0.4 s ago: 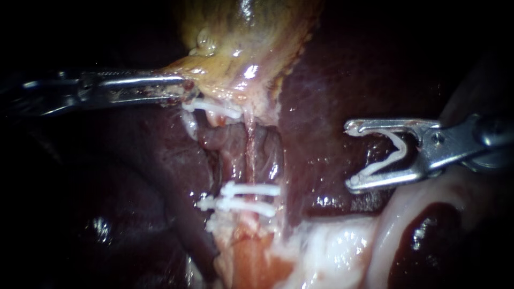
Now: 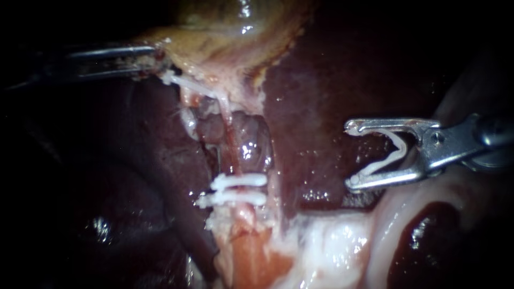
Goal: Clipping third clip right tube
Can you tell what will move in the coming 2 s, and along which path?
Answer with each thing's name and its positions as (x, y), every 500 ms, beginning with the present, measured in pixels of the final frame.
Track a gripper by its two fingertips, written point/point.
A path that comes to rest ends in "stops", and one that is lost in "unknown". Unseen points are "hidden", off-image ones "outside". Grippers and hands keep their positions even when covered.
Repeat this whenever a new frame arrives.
yellow-green gallbladder: (230, 37) (218, 31) (221, 33) stops
white surgical clip: (381, 151) (356, 132) (261, 137) (224, 141) (209, 143)
thin red tube: (233, 151) (222, 142) (224, 144) (216, 146) (215, 146)
left gripper: (165, 54)/(165, 67) (149, 45)/(149, 59) (153, 49)/(153, 63) stops
right gripper: (346, 127)/(348, 185) (324, 110)/(318, 162) (235, 121)/(222, 162) (194, 125)/(182, 168) (175, 132)/(167, 165)

